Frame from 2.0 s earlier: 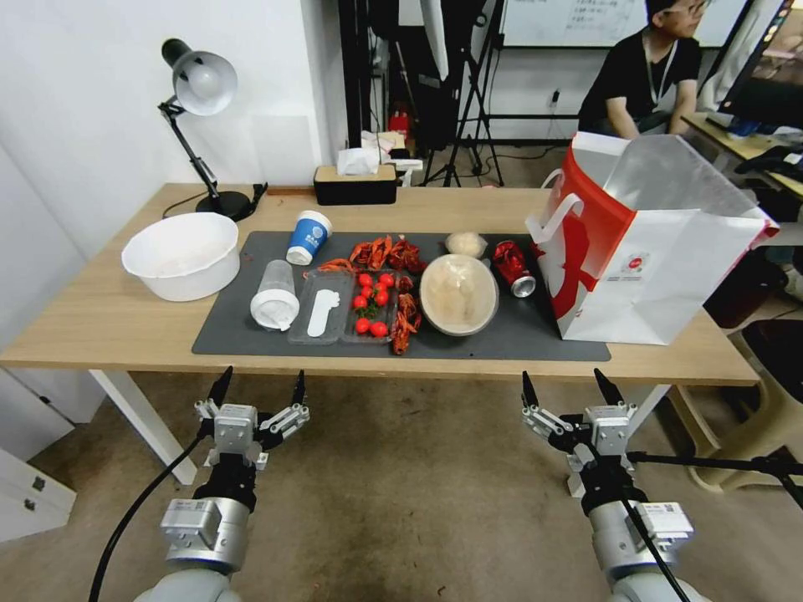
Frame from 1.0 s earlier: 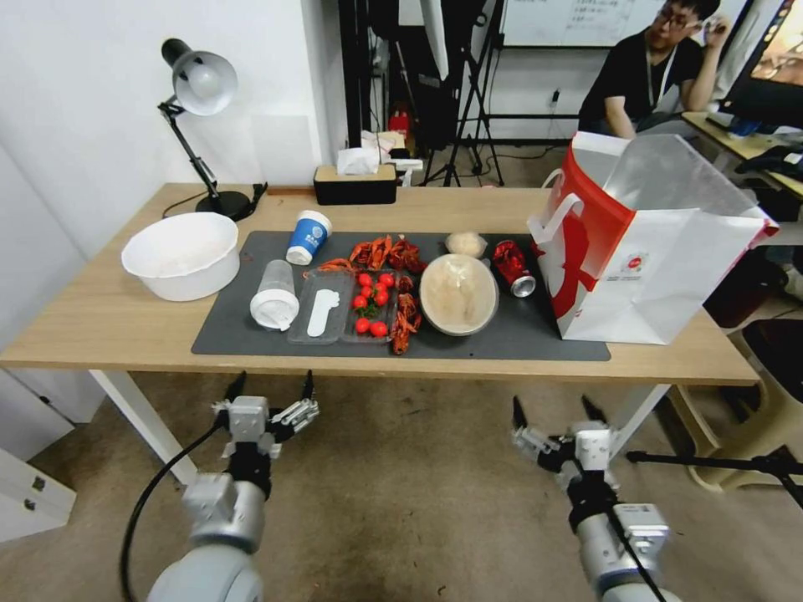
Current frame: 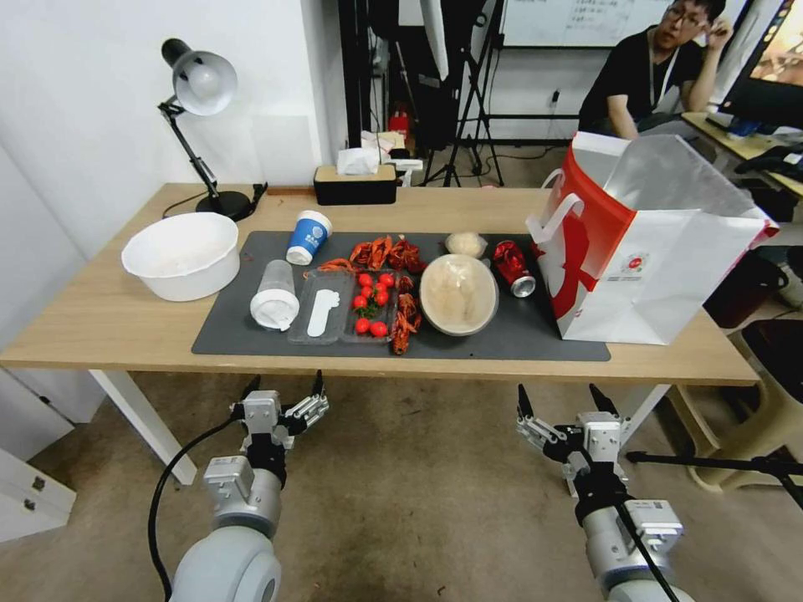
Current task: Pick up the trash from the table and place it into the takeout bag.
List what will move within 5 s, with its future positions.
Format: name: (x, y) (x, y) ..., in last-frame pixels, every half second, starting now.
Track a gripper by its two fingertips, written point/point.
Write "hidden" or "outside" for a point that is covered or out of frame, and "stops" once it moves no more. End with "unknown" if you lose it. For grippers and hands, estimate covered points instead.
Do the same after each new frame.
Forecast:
beige disposable bowl: (459, 295) (459, 295) (459, 295) (459, 295) (459, 295) (480, 246) (596, 142) (677, 132) (655, 198) hidden hidden
robot's left gripper: (262, 377)/(320, 371) (255, 378)/(314, 372) (244, 381)/(303, 373) (238, 388)/(298, 379) (238, 392)/(299, 383) (234, 392)/(295, 383) (235, 395)/(296, 385) (234, 395)/(295, 386) (240, 398)/(300, 389) (234, 394)/(295, 384) (234, 394)/(295, 384)
robot's right gripper: (592, 383)/(522, 383) (559, 360)/(525, 327) (496, 340)/(472, 304) (458, 339)/(439, 304) (467, 329)/(460, 315) (504, 280)/(504, 280) (548, 229)/(548, 229) (637, 156)/(637, 156) (753, 158)/(722, 152) (759, 172)/(684, 157) (755, 169)/(673, 152)

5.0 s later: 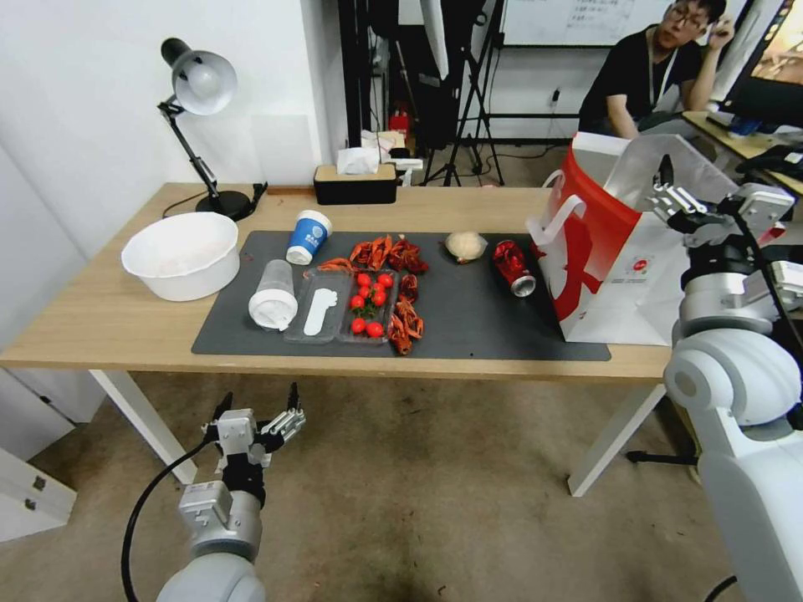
robot's right gripper: (755, 169)/(673, 152) (728, 176)/(647, 163) (687, 218)/(606, 213) (610, 368)/(544, 365) (570, 340)/(509, 343) (534, 280)/(477, 283) (535, 249)/(480, 253) (534, 247)/(481, 253) (534, 258)/(484, 265) (533, 262)/(484, 268) (534, 270)/(487, 275)

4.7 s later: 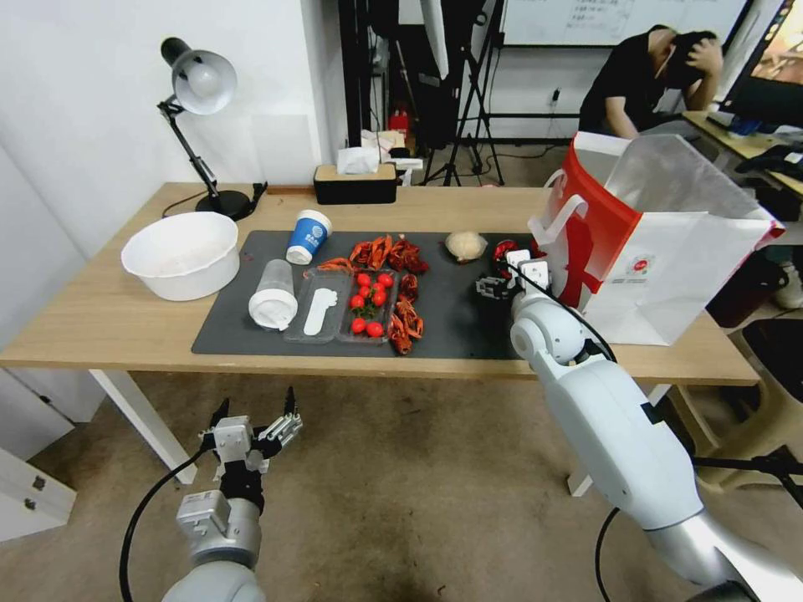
crushed red soda can: (513, 268) (513, 268) (513, 268) (511, 266) (511, 260) (506, 242) (508, 220) (582, 150) (671, 121) hidden hidden
robot's right gripper: (532, 266)/(484, 271) (539, 272)/(491, 276) (539, 270)/(494, 274) (527, 275)/(503, 276) (527, 273)/(504, 274) (527, 248)/(502, 250) (520, 236)/(492, 242) (622, 150)/(584, 156) (715, 132)/(675, 132) (724, 148)/(647, 144) (681, 136)/(606, 135)

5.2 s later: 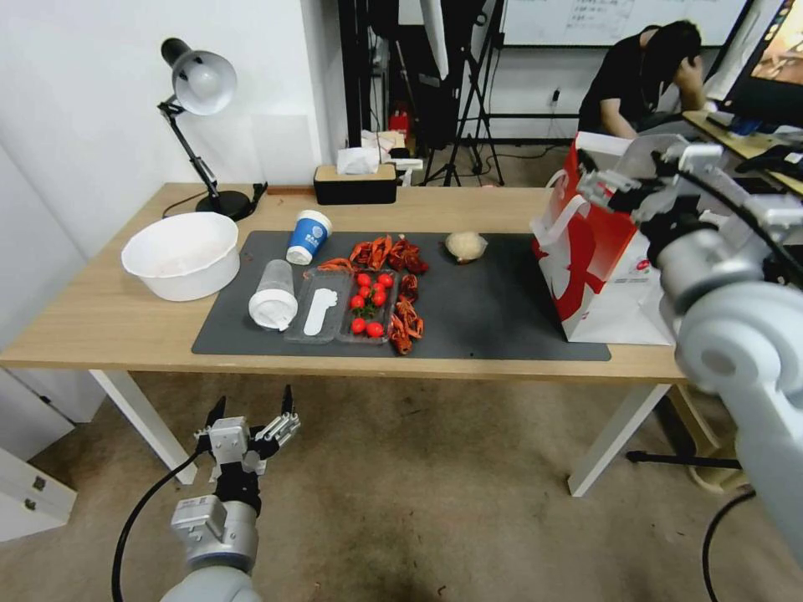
robot's right gripper: (654, 152)/(581, 150) (628, 236)/(555, 240) (615, 314)/(548, 313) (594, 364)/(534, 360) (595, 361)/(536, 356) (541, 299)/(484, 302) (485, 250)/(435, 256) (468, 234)/(421, 241) (480, 234)/(435, 243) (479, 232)/(436, 239) (492, 240)/(450, 246)

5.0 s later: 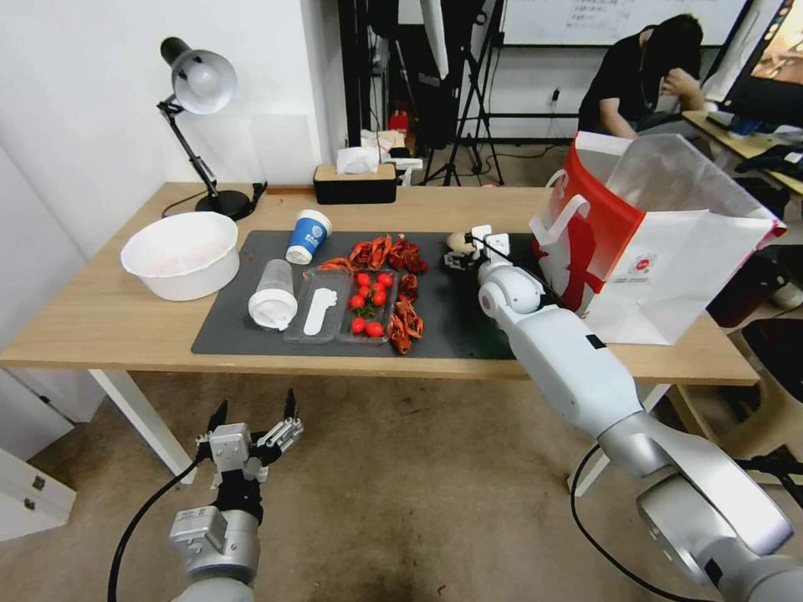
plastic-wrapped bun: (465, 247) (465, 246) (468, 237) (470, 227) (530, 159) (639, 109) hidden hidden hidden hidden hidden
robot's left gripper: (229, 402)/(291, 391) (229, 402)/(292, 391) (233, 403)/(296, 392) (231, 402)/(294, 391) (228, 403)/(291, 392) (230, 404)/(293, 393) (229, 404)/(292, 392) (231, 402)/(294, 392) (229, 401)/(293, 390) (225, 395)/(289, 384) (209, 372)/(272, 360)
robot's right gripper: (492, 240)/(450, 246) (486, 240)/(451, 245) (478, 237)/(468, 239) (474, 224)/(471, 225) (529, 154)/(524, 155) (665, 93)/(658, 93) (696, 99)/(654, 100) (727, 105)/(644, 107) (692, 116)/(614, 116) (633, 204)/(565, 203) (637, 300)/(573, 297)

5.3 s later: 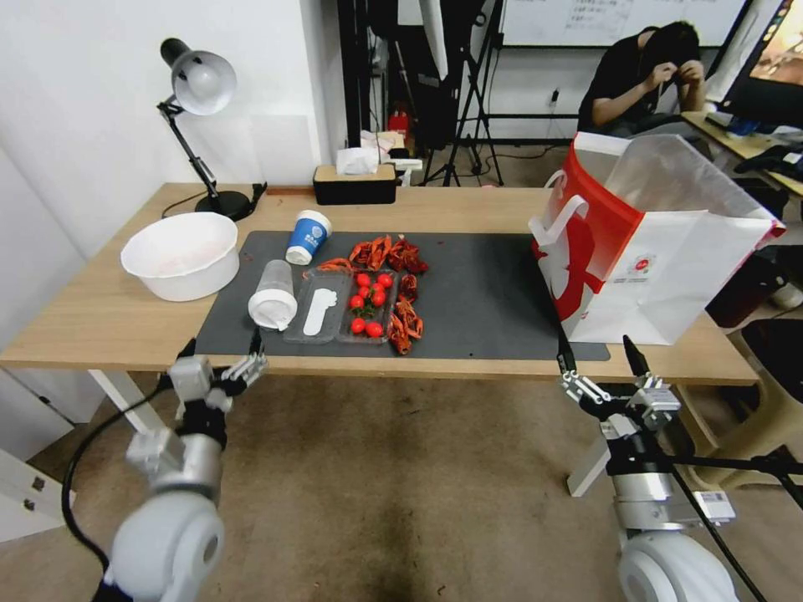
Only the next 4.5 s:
clear plastic cup with white lid: (274, 296) (274, 296) (274, 296) (274, 296) (270, 295) (291, 272) (358, 214) (425, 157) (513, 147) (607, 149)
robot's left gripper: (200, 359)/(263, 346) (203, 316)/(262, 307) (221, 290)/(272, 278) (248, 294)/(298, 290) (249, 302)/(298, 296) (253, 299)/(290, 294) (290, 244)/(325, 245) (399, 172)/(436, 183) (560, 110)/(607, 129) (625, 146)/(666, 177)
robot's right gripper: (635, 321)/(572, 318) (624, 339)/(562, 336) (594, 335)/(535, 336) (592, 340)/(533, 342) (593, 342)/(534, 343) (595, 342)/(534, 343) (593, 343)/(532, 345) (608, 348)/(543, 348) (621, 351)/(554, 349) (630, 352)/(562, 349)

